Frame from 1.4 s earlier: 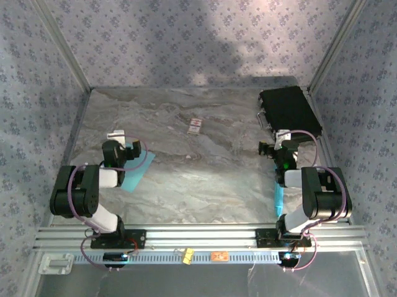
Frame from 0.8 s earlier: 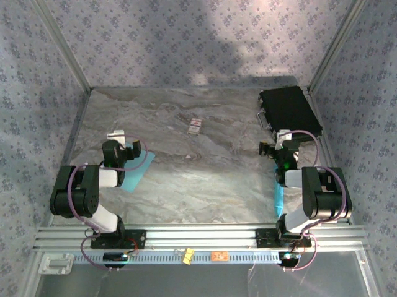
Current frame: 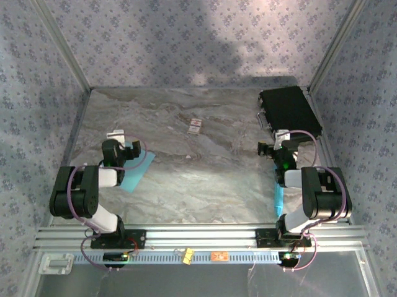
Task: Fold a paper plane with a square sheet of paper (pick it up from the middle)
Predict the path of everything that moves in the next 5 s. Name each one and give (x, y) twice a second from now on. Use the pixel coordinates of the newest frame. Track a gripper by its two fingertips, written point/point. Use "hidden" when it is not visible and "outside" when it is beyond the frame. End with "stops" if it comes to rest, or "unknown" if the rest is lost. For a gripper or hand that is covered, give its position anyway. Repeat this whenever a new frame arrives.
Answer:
light blue paper sheet: (127, 166) (128, 166) (129, 166) (130, 166) (155, 172) (167, 176) (168, 177) (171, 178) (179, 178) (183, 178) (183, 178)
robot's left gripper: (113, 143)/(134, 141) (102, 140)/(122, 131) (119, 162)/(135, 149) (128, 168)/(143, 155) (155, 174)/(169, 159) (162, 171)/(179, 158) (159, 165)/(177, 160) (167, 173)/(186, 167) (179, 174)/(196, 163) (179, 163)/(199, 157) (177, 170)/(197, 171)
robot's right gripper: (263, 142)/(284, 142) (260, 128)/(281, 129) (235, 140)/(252, 144) (234, 153)/(250, 157) (234, 156)/(251, 162) (234, 157)/(250, 164) (235, 154)/(251, 161) (236, 157)/(253, 165) (240, 156)/(256, 165) (233, 160)/(249, 167) (228, 163)/(245, 168)

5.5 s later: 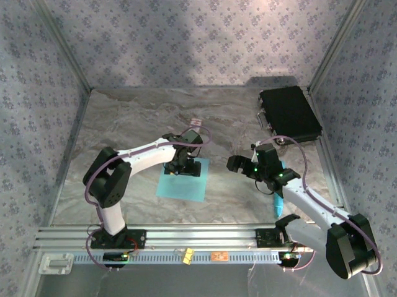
light blue paper sheet: (183, 178) (183, 178) (183, 178) (183, 178) (183, 178) (186, 176) (194, 165) (204, 160) (208, 163) (207, 167) (205, 168)
robot's left gripper: (175, 173)/(194, 175) (174, 177)/(193, 179) (174, 177)/(193, 179) (174, 178)/(194, 180) (174, 178)/(193, 180) (179, 176)/(191, 177) (191, 166)/(198, 166) (202, 160)/(207, 156) (200, 168)/(206, 165) (200, 172)/(207, 168) (194, 170)/(203, 167)
robot's right gripper: (229, 163)/(247, 168) (230, 162)/(247, 168) (230, 162)/(248, 168) (231, 163)/(248, 169) (231, 163)/(248, 169) (232, 163)/(249, 169) (236, 162)/(254, 170) (240, 157)/(257, 165) (236, 156)/(252, 164) (232, 160)/(247, 167) (230, 160)/(245, 167)

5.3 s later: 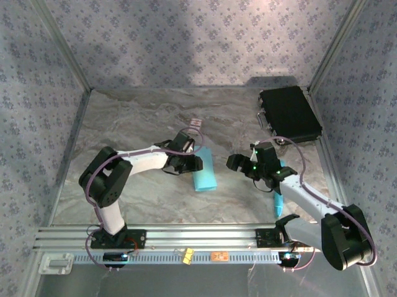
robot's right gripper: (228, 162)/(243, 169) (221, 165)/(234, 170) (215, 167)/(219, 169) (209, 169)/(210, 170) (207, 170)/(207, 170) (208, 170)/(208, 170) (207, 169)/(209, 170) (221, 152)/(226, 156) (231, 160)/(237, 164) stops

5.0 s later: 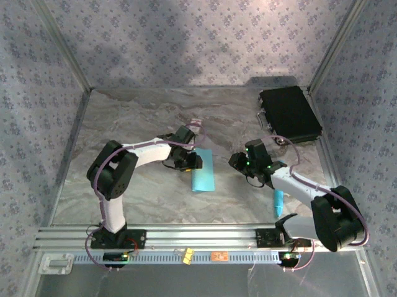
light blue paper sheet: (203, 170) (203, 170) (203, 170) (203, 170) (203, 170) (204, 169) (207, 169) (210, 168) stops
robot's left gripper: (192, 169)/(199, 168) (192, 169)/(199, 168) (192, 169)/(199, 168) (192, 169)/(199, 168) (192, 169)/(199, 168) (192, 169)/(199, 168) (192, 169)/(199, 168) (192, 156)/(199, 154) (208, 155)/(208, 155) (206, 166)/(206, 166) (202, 168)/(202, 168)
robot's right gripper: (231, 161)/(237, 164) (231, 162)/(237, 165) (230, 163)/(235, 167) (227, 164)/(233, 167) (218, 165)/(223, 167) (210, 166)/(210, 166) (207, 167)/(208, 168) (215, 166)/(215, 166) stops

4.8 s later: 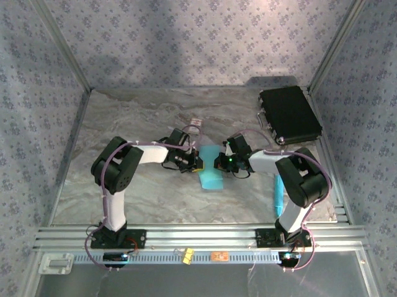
robot's left gripper: (203, 169)/(203, 169) (202, 162)/(202, 162) (201, 161)/(201, 161) (203, 154)/(203, 154) (201, 154)/(201, 154) (200, 151)/(200, 151) (196, 145)/(196, 145) (205, 150)/(205, 150) (206, 172)/(206, 172) (202, 176)/(202, 176) (205, 177)/(205, 177)

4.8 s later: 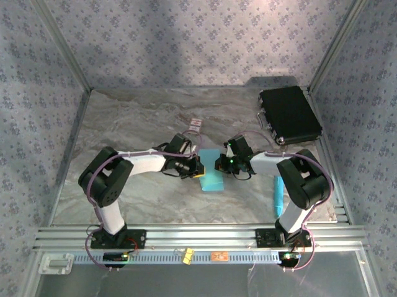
robot's left gripper: (204, 174)/(204, 174) (203, 182)/(203, 181) (205, 179)/(205, 179) (204, 188)/(205, 187) (205, 188)/(206, 188) (204, 191)/(205, 191) (203, 194)/(204, 194) (194, 184)/(196, 184) (201, 155)/(203, 154) (204, 157)/(205, 157) (203, 157)/(205, 157)
robot's right gripper: (216, 168)/(216, 168) (216, 168)/(216, 168) (217, 168)/(217, 168) (218, 169)/(218, 169) (219, 169)/(219, 169) (219, 170)/(219, 170) (219, 170)/(219, 170) (217, 171)/(218, 171) (221, 164)/(226, 166) (222, 174)/(227, 177) (220, 179)/(227, 183)

